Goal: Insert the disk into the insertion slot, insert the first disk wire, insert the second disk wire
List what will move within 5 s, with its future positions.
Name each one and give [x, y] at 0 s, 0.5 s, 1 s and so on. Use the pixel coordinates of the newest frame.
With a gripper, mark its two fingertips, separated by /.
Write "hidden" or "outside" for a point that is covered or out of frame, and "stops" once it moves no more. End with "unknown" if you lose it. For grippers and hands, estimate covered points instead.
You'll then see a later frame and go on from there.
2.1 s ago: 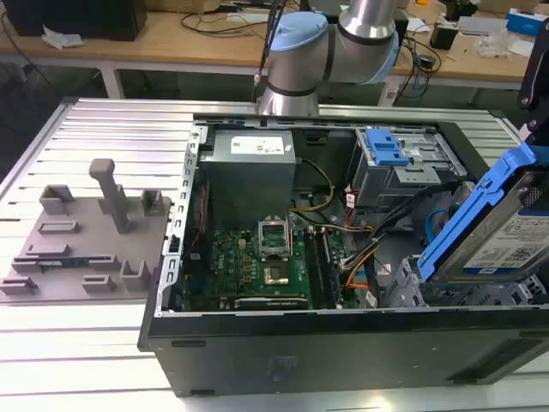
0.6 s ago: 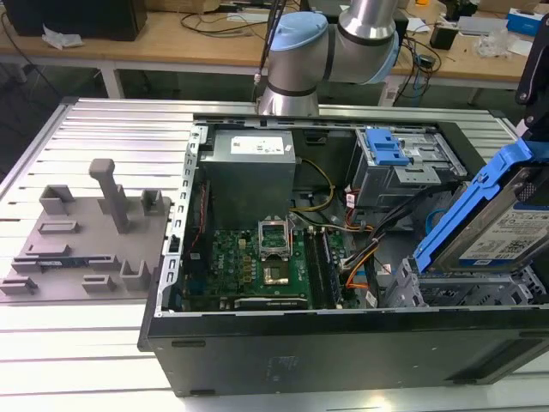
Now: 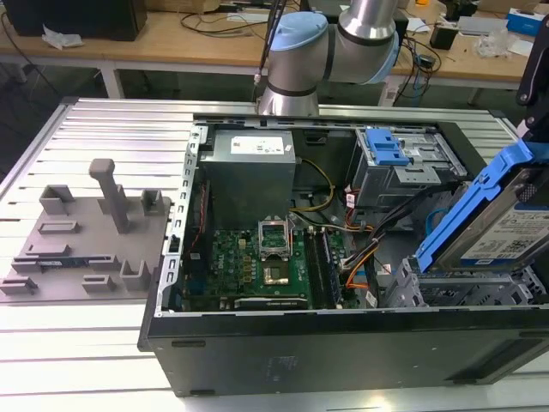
hard disk in blue caddy: [510, 214] [513, 215] [514, 215] [514, 215] [512, 213] [510, 210] [508, 208] [507, 206] [505, 205] stops
gripper: [515, 171]/[533, 196] [519, 172]/[537, 198] [518, 173]/[537, 198] [518, 172]/[536, 198] [516, 170]/[533, 195] [513, 168]/[530, 192] [510, 165]/[527, 189] [509, 164]/[526, 187] [507, 162]/[523, 185] [503, 161]/[519, 183] [502, 162]/[518, 184]

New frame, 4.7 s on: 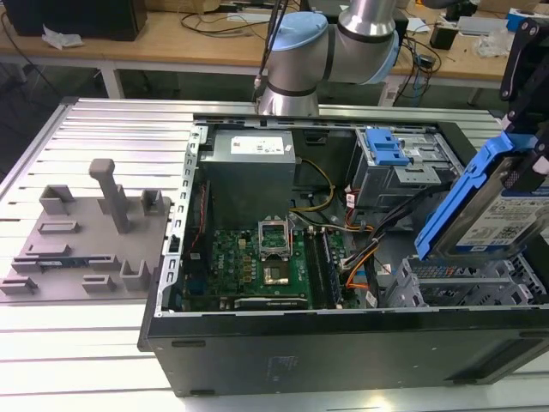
hard disk in blue caddy: [503, 203] [502, 205] [502, 206] [501, 208] [500, 212] [498, 214] [496, 217] [495, 220] [494, 222] stops
gripper: [502, 162]/[518, 184] [502, 162]/[518, 184] [502, 163]/[518, 185] [500, 167]/[516, 190] [498, 172]/[513, 194] [496, 175]/[511, 198] [494, 178]/[509, 201] [492, 182]/[507, 204] [490, 186]/[504, 208] [487, 189]/[501, 212] [487, 189]/[501, 211]

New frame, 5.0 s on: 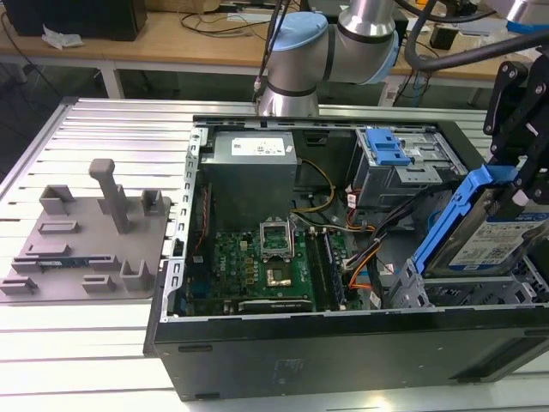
hard disk in blue caddy: [493, 226] [492, 228] [489, 232] [483, 239] [477, 246] [470, 254] [463, 262] [456, 270] [448, 278] [443, 284] [443, 284]
gripper: [487, 189]/[501, 211] [487, 190]/[501, 212] [482, 197]/[496, 219] [478, 203]/[491, 225] [473, 211]/[485, 232] [468, 217]/[480, 239] [466, 211]/[484, 244] [466, 211]/[484, 244] [466, 211]/[484, 244] [466, 211]/[483, 244] [455, 194]/[472, 221]

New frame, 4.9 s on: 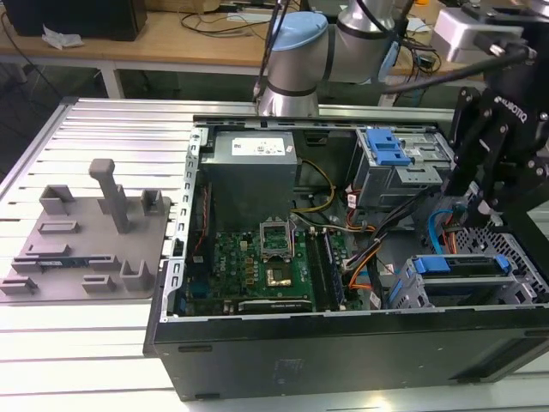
gripper: [456, 196]/[473, 225] [455, 194]/[474, 219] [468, 209]/[493, 229] [473, 212]/[501, 229] [489, 205]/[517, 221] [498, 200]/[527, 215] [505, 199]/[535, 211] [505, 201]/[534, 212] [505, 199]/[532, 210] [488, 185]/[511, 194] [470, 180]/[489, 188]

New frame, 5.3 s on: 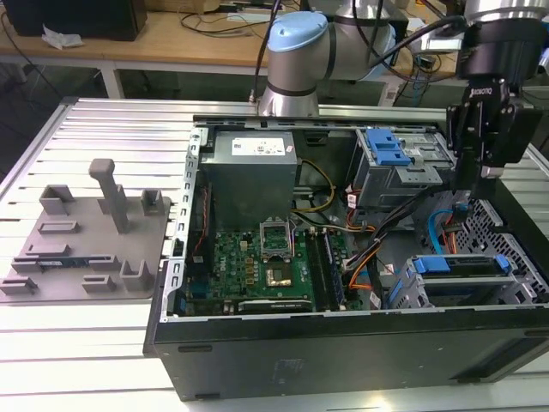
gripper: [464, 189]/[483, 197] [462, 199]/[473, 205] [459, 202]/[469, 208] [458, 202]/[468, 208] [459, 203]/[468, 209] [459, 204]/[469, 209] [460, 204]/[469, 209] [463, 206]/[466, 207] stops

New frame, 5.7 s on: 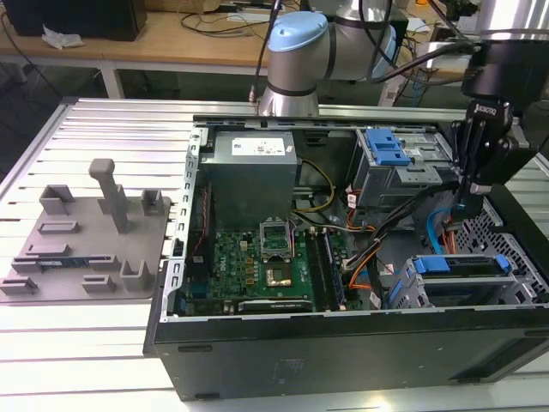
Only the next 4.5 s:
black power connector with orange wires: [451, 225] [455, 227] [458, 229] [461, 231] [462, 232] [460, 230] stops
gripper: [468, 207]/[470, 210] [471, 202]/[474, 205] [476, 209]/[479, 211] [484, 219]/[487, 222] [487, 224]/[490, 227] [486, 221]/[489, 224] [480, 216]/[483, 219] stops

